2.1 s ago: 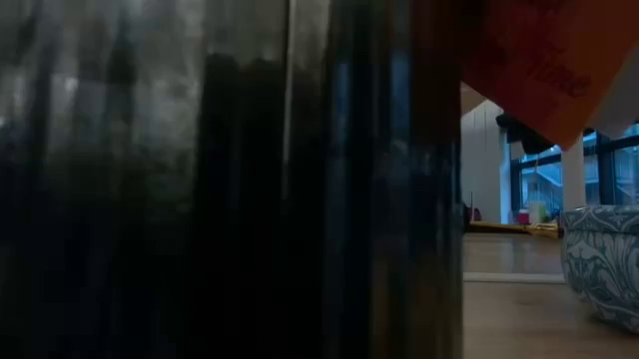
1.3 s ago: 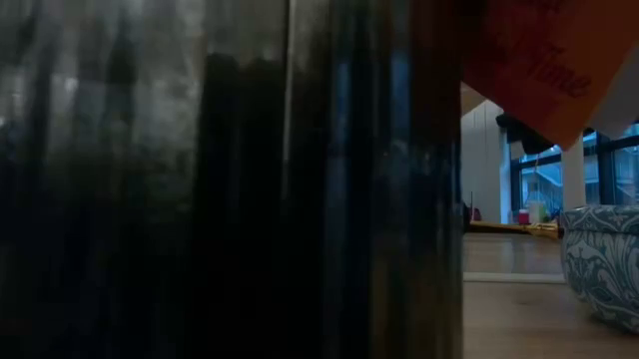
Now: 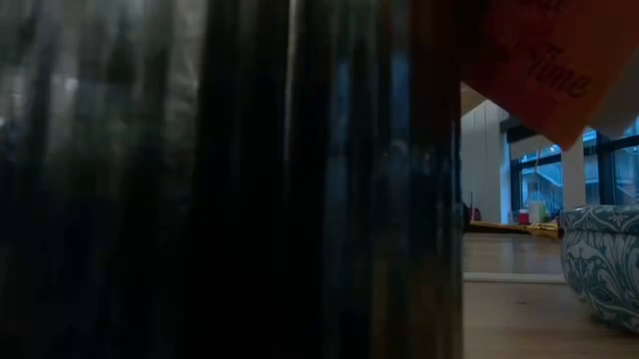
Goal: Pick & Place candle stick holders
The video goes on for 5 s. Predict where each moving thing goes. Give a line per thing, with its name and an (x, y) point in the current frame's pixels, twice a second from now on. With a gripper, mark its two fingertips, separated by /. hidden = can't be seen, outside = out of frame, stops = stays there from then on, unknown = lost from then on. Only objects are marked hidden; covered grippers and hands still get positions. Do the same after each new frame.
black robot gripper: outside outside outside outside outside outside outside outside outside (491, 124)/(511, 124) (474, 162)/(492, 163)

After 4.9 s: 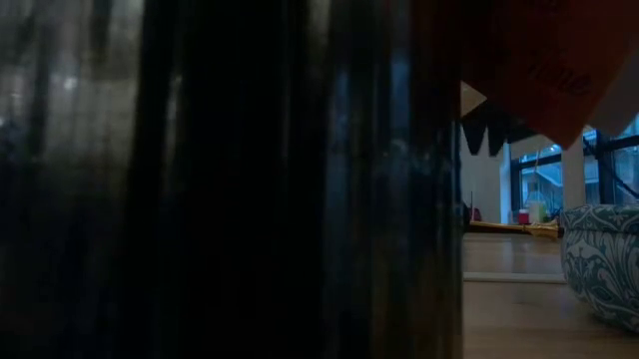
gold candlestick holder with black base: (507, 225) (507, 225) (502, 225) (497, 225) (491, 225) (497, 226) (503, 226) (507, 226) (510, 217) (542, 210) (592, 220)
black robot gripper: (474, 155)/(493, 156) (475, 192)/(488, 190) (469, 193)/(482, 191) (463, 194)/(476, 192) (457, 194)/(469, 193) (480, 210)/(491, 209) (502, 227)/(513, 224) (518, 239)/(527, 237) (503, 213)/(515, 207) (491, 173)/(509, 163) outside

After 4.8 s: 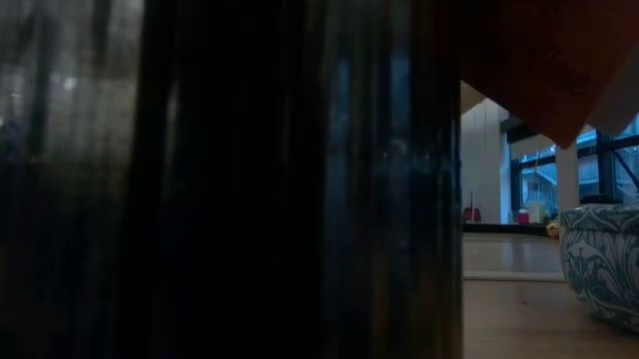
gold candlestick holder with black base: (586, 220) (601, 220) (596, 220) (589, 220) (579, 220) (566, 220) (552, 220) (538, 220) (522, 219) (502, 219) (482, 218)

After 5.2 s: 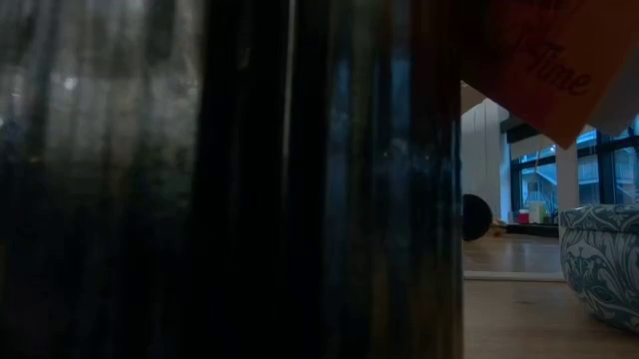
gold candlestick holder with black base: (474, 218) (456, 219) (438, 219) (426, 219) (417, 219) hidden hidden hidden hidden hidden hidden

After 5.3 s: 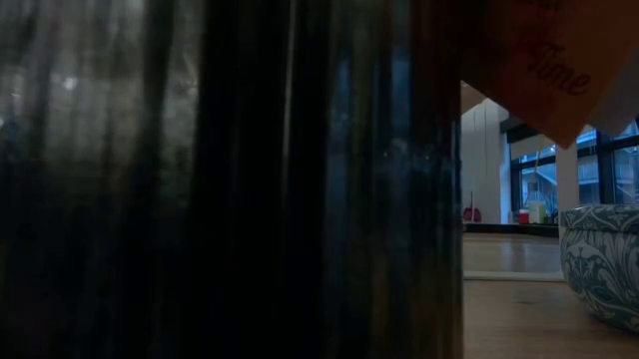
gold candlestick holder with black base: (415, 219) (427, 219) (436, 219) (450, 219) (462, 219) (474, 219) (483, 218) (488, 218) (488, 218) (483, 218) (477, 218)
black robot gripper: outside outside outside outside outside outside outside (494, 148)/(536, 153) (492, 176)/(524, 177) (492, 166)/(521, 173) (499, 143)/(527, 156)

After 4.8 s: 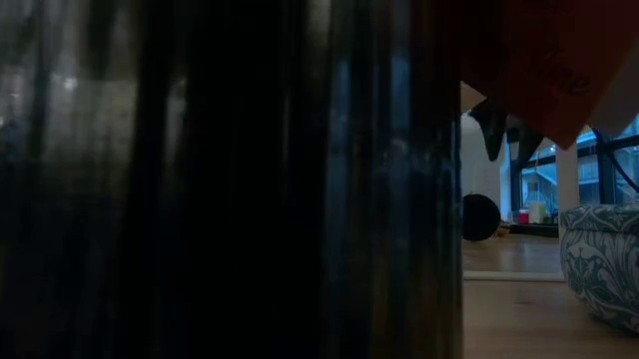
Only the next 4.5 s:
gold candlestick holder with black base: (480, 218) (471, 218) (460, 219) (449, 219) (439, 219) (432, 219) (425, 219) (420, 219) hidden hidden
black robot gripper: (492, 161)/(519, 170) (509, 118)/(538, 137) outside outside outside outside outside outside outside outside

